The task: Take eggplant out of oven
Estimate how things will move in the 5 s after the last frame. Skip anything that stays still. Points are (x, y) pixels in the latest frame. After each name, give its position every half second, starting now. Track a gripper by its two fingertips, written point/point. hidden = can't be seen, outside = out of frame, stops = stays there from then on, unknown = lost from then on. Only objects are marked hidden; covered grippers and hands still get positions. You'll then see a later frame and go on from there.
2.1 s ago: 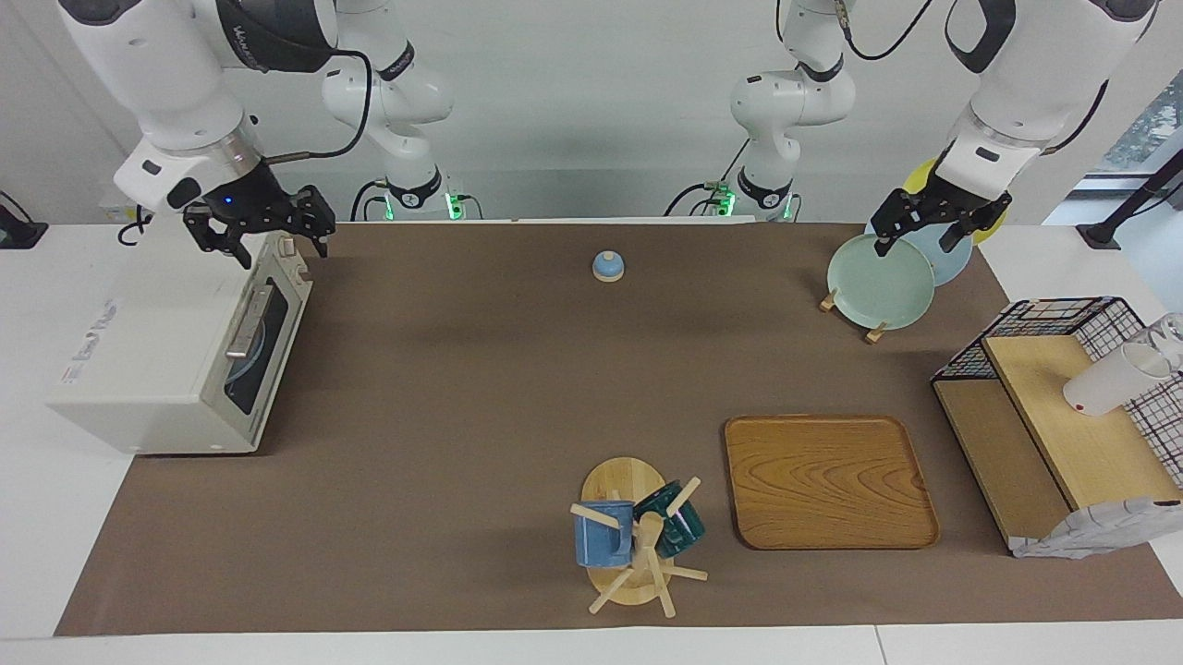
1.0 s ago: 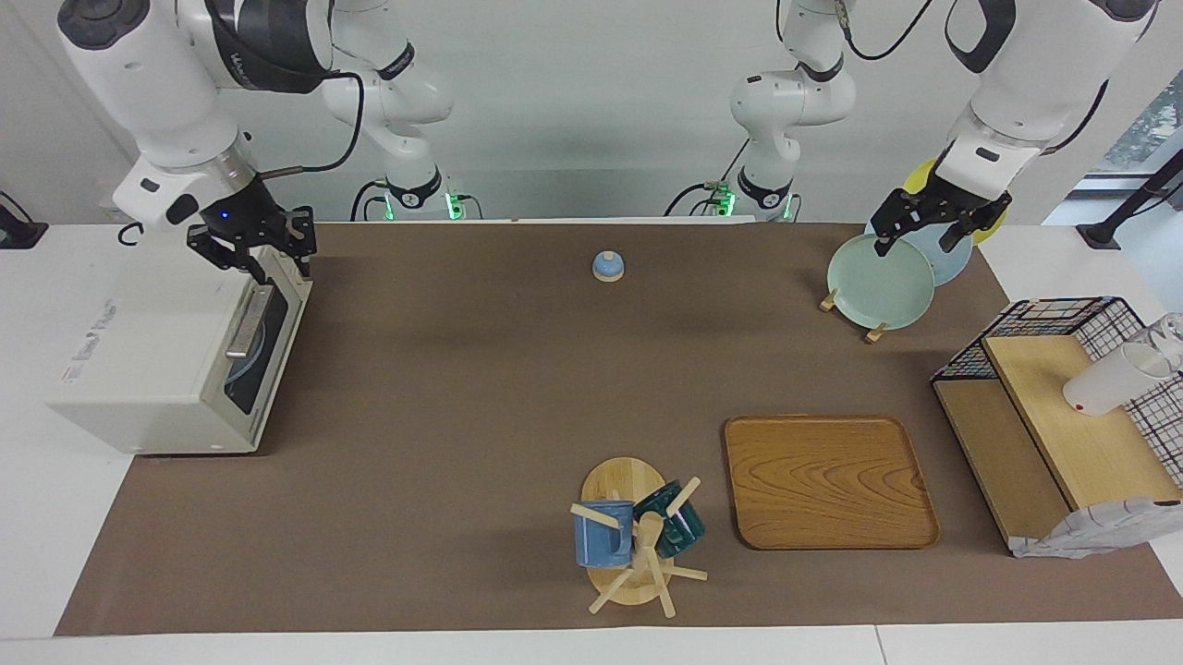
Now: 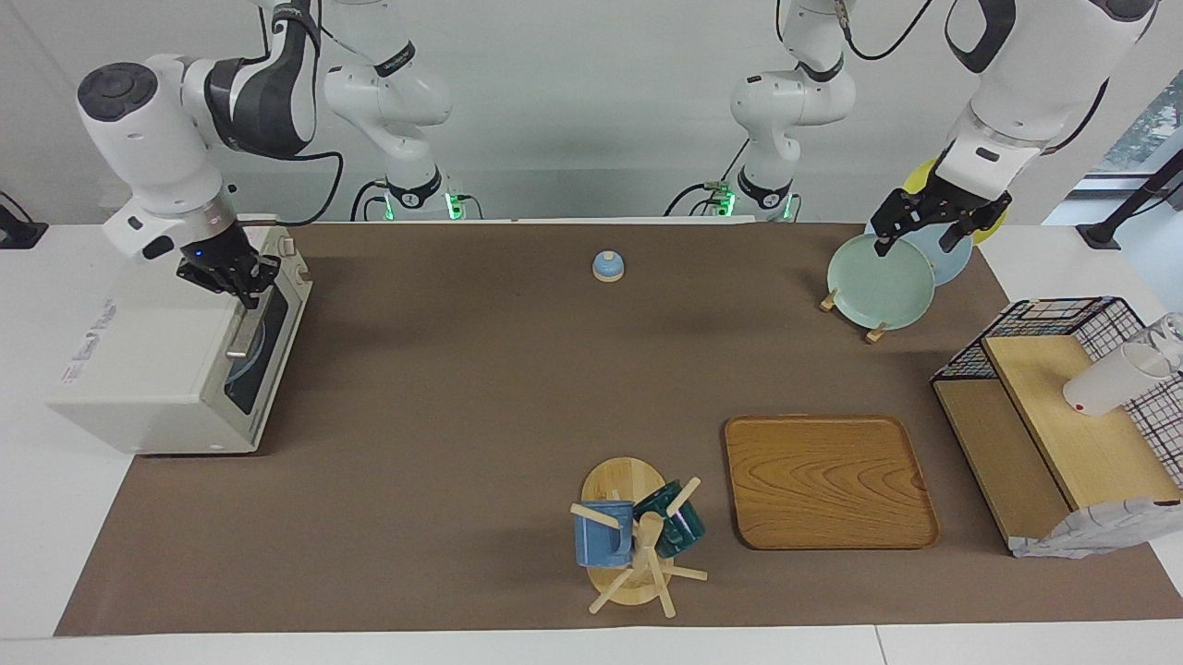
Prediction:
toaster oven door: (264, 340) (264, 340) (264, 340) (283, 344) (305, 354) (317, 367) stops
robot's right gripper: (252, 305)/(253, 305) (256, 310)/(256, 310) (257, 315)/(258, 315) (306, 329)/(307, 329) (348, 356)/(349, 356) (368, 375)/(368, 375) (380, 386)/(381, 386) (400, 365)/(407, 365) (347, 356)/(368, 358) (311, 350)/(341, 351) (314, 357)/(340, 357)

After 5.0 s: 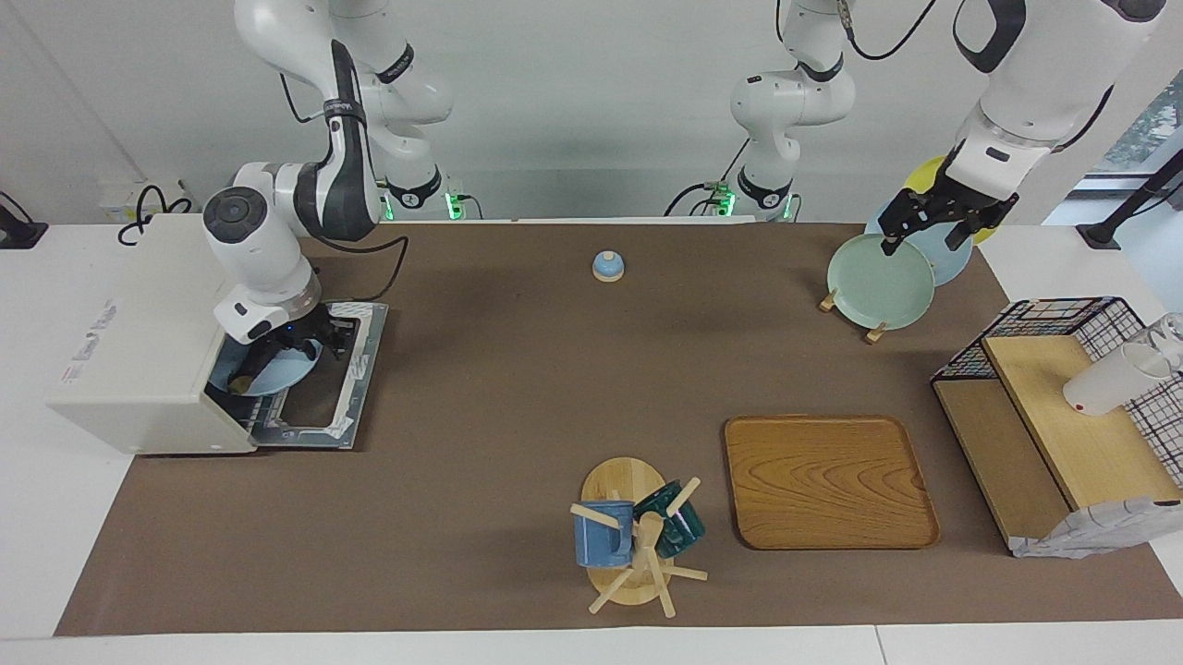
light blue plate: (264, 351) (266, 361) (311, 359) (421, 332) (534, 318) (582, 333) (616, 352) stops
dark purple eggplant: (264, 349) (268, 357) (314, 355) (420, 328) (532, 315) (577, 329) (605, 349) (623, 353) stops
robot's left gripper: (892, 250)/(951, 244) (891, 250)/(950, 244) (890, 251)/(949, 245) (887, 257)/(945, 251) (905, 261)/(964, 255) (909, 269)/(967, 263) (907, 271)/(965, 264) (893, 273)/(951, 268) (799, 281)/(856, 286) (668, 332)/(721, 336) (609, 345)/(657, 346)
robot's right gripper: (315, 357)/(339, 357) (318, 352)/(321, 352) (373, 345)/(375, 345) (475, 315)/(477, 315) (595, 310)/(597, 310) (650, 335)/(651, 335) (660, 341)/(669, 340) (595, 343)/(610, 342) (430, 370)/(431, 370) (404, 377)/(405, 377) (390, 382)/(391, 382)

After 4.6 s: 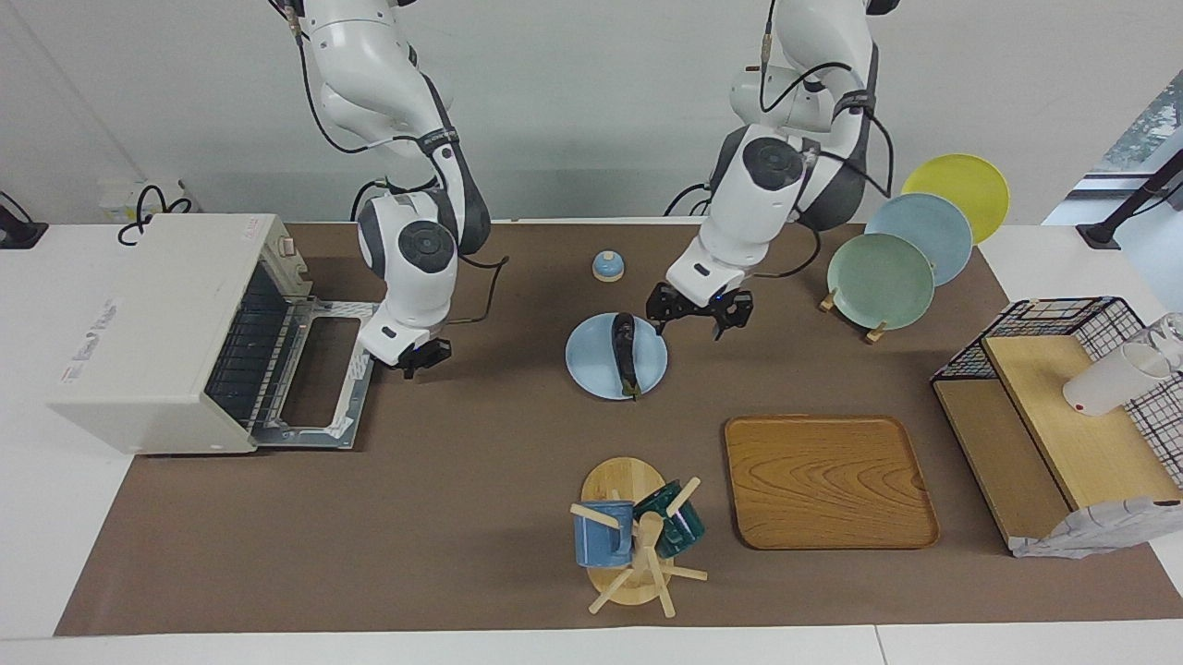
toaster oven door: (322, 373) (322, 373) (322, 373) (318, 370) (292, 356) (267, 341) stops
dark purple eggplant: (625, 353) (625, 353) (625, 353) (627, 354) (664, 366) (701, 378) (758, 421) (842, 487) stops
robot's left gripper: (657, 337)/(709, 340) (606, 344)/(654, 345) (594, 349)/(639, 347) (599, 351)/(636, 348) (608, 353)/(627, 351) (668, 363)/(688, 359) (799, 401)/(819, 398) (830, 460)/(850, 456) (826, 477)/(846, 475) (818, 473)/(866, 470) (876, 420)/(930, 413)
robot's right gripper: (402, 377)/(402, 377) (388, 382)/(389, 382) (374, 384)/(375, 384) (361, 370)/(361, 370) (278, 330)/(278, 330) (260, 318)/(260, 318) (279, 273)/(279, 273) (290, 273)/(329, 268) (280, 262)/(348, 252) stops

